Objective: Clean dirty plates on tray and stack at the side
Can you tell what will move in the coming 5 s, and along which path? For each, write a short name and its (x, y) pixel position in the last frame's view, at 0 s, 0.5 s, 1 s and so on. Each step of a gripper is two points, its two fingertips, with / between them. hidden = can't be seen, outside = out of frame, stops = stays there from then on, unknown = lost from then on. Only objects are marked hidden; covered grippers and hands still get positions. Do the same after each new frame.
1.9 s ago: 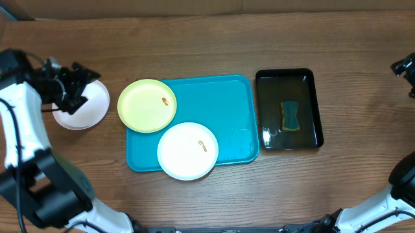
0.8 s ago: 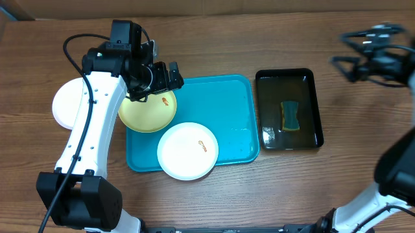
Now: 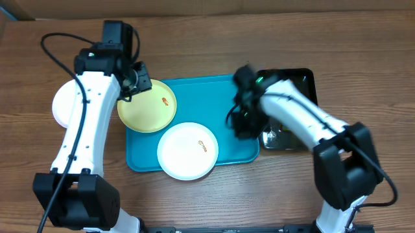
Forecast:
white plate: (187, 151) (187, 152) (187, 153) (187, 155) (187, 155) (187, 155) (187, 155) (187, 155) (187, 155) (193, 151) (202, 146)
robot's left gripper: (128, 90)/(143, 84) (116, 94)/(131, 87) (116, 95)/(132, 87) (122, 121)/(145, 112) (146, 148)/(172, 143) (151, 164)/(172, 160) (155, 160)/(171, 157) (145, 149)/(161, 144) (151, 161)/(163, 157) (156, 170)/(164, 167) (173, 157)/(173, 157)
robot's right gripper: (241, 140)/(241, 140) (247, 158)/(248, 158) (247, 168)/(247, 168) (245, 124)/(256, 125) (286, 95)/(317, 106) (298, 93)/(329, 106) (297, 81)/(327, 94) (297, 77)/(326, 91) stops

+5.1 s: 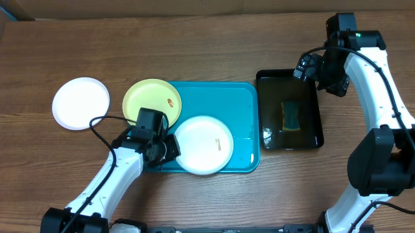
white plate: (204, 145) (212, 129) (213, 131) (213, 132) stops
robot's left gripper: (175, 149)/(175, 149) (183, 135)/(184, 135) (183, 134)/(183, 134) (178, 134)/(193, 130) (177, 142)/(189, 139) (182, 136)/(191, 134) (185, 136)/(188, 135) (183, 138)/(193, 135) stops
robot's right gripper: (297, 77)/(326, 91) (297, 77)/(326, 91) (297, 77)/(326, 91) (297, 77)/(326, 91) (297, 77)/(326, 91) (294, 83)/(324, 97) (295, 100)/(326, 112) (277, 105)/(309, 111) (274, 106)/(299, 109) (275, 108)/(300, 110) (281, 125)/(298, 126)

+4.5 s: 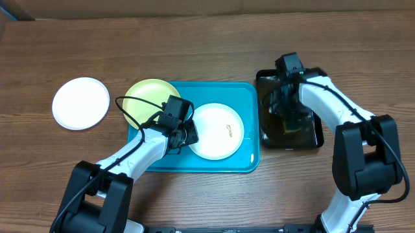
green and yellow sponge: (291, 117) hidden hidden (289, 120) (289, 120) (292, 117) (293, 117) (294, 111) (266, 113) (230, 120) (233, 125)
robot's left gripper: (182, 137)/(193, 134) (182, 137)/(193, 134) (182, 137)/(192, 134) (181, 137)/(193, 134) (183, 137)/(189, 135) stops
robot's right gripper: (275, 108)/(300, 110) (281, 125)/(298, 126) (285, 130)/(292, 131) (277, 120)/(303, 122) (282, 120)/(299, 122) (292, 121)/(293, 121) (293, 116)/(293, 116) (294, 108)/(295, 108) (263, 109)/(263, 109) (229, 117)/(229, 117) (229, 123)/(239, 119)

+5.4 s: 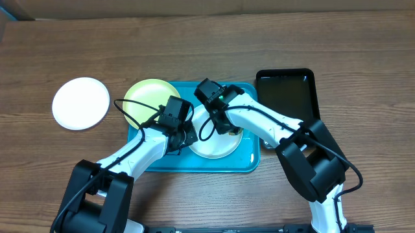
white plate: (214, 131) (214, 131) (215, 130) (215, 130) (215, 130) (215, 130) (215, 130) (214, 133) (215, 127) (224, 109) (239, 96)
green and yellow sponge: (233, 125) (230, 129) (215, 137) (262, 112) (286, 108) (290, 112) stops
robot's left gripper: (185, 138)/(187, 138) (186, 138)/(187, 138) (185, 138)/(187, 138) (185, 139)/(188, 138) (183, 138)/(191, 135) (182, 138)/(192, 135) (182, 138)/(191, 135) (184, 142)/(186, 141) (186, 128)/(186, 128) (189, 103)/(189, 102) (204, 87)/(204, 87)
robot's right gripper: (235, 122)/(235, 122) (228, 129)/(228, 129) (211, 137)/(211, 137) (256, 100)/(256, 100) (287, 110)/(288, 110) (281, 113)/(296, 114) (279, 104)/(297, 106) (324, 67)/(354, 80) (329, 67)/(359, 81) stops

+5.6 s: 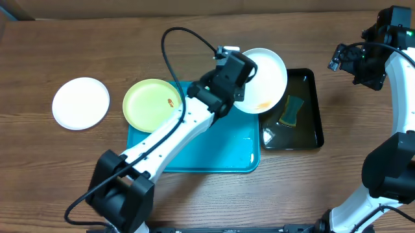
white plate: (257, 81) (274, 74) (274, 71) (267, 76) (249, 81) (168, 77) (86, 94) (76, 97) (74, 99) (77, 100) (80, 102)
robot's left gripper: (227, 78)/(227, 78) (244, 65)/(245, 65) (252, 59)/(252, 59) (249, 65)/(249, 66) (233, 73)/(233, 73) (127, 84)/(127, 84) (42, 136)/(42, 136) (49, 121)/(50, 121) (47, 119)/(47, 119) (40, 130)/(54, 108) (74, 107)/(91, 90)

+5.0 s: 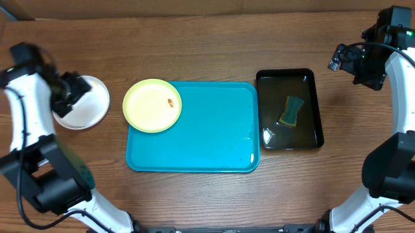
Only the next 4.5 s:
yellow plate: (152, 106) (152, 106) (153, 106) (157, 106) (170, 108) (173, 108) (172, 108) (172, 108) (177, 113) (186, 119)
robot's left gripper: (74, 107)/(91, 90) (105, 96)/(118, 89) (114, 101)/(125, 97) (129, 111)/(130, 111) (156, 126)/(162, 123) (149, 116)/(160, 113) (145, 110)/(150, 108) (157, 118)/(162, 116) (187, 126)/(193, 126) (200, 129)/(206, 129)

